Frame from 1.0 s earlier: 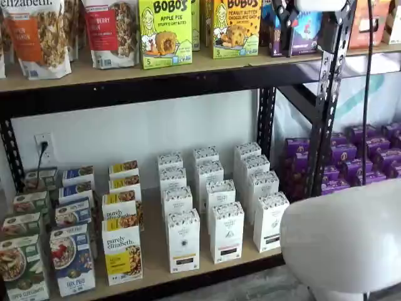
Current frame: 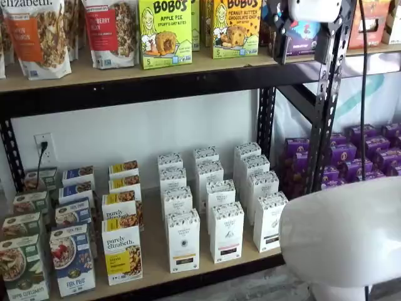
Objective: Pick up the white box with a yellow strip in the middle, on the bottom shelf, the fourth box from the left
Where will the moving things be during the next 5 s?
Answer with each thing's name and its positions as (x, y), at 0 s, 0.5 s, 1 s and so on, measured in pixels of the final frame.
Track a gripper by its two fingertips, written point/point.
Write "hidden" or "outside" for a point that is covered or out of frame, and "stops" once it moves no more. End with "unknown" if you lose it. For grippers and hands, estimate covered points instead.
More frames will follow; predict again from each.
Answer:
gripper: (281, 58)/(319, 58) (278, 70)/(314, 69) (278, 79)/(314, 76) (269, 92)/(303, 89) (255, 117)/(288, 113) (240, 142)/(271, 137) (228, 158)/(259, 153) (222, 171)/(252, 166) (214, 182)/(243, 177) (204, 191)/(232, 188) (194, 197)/(220, 195)

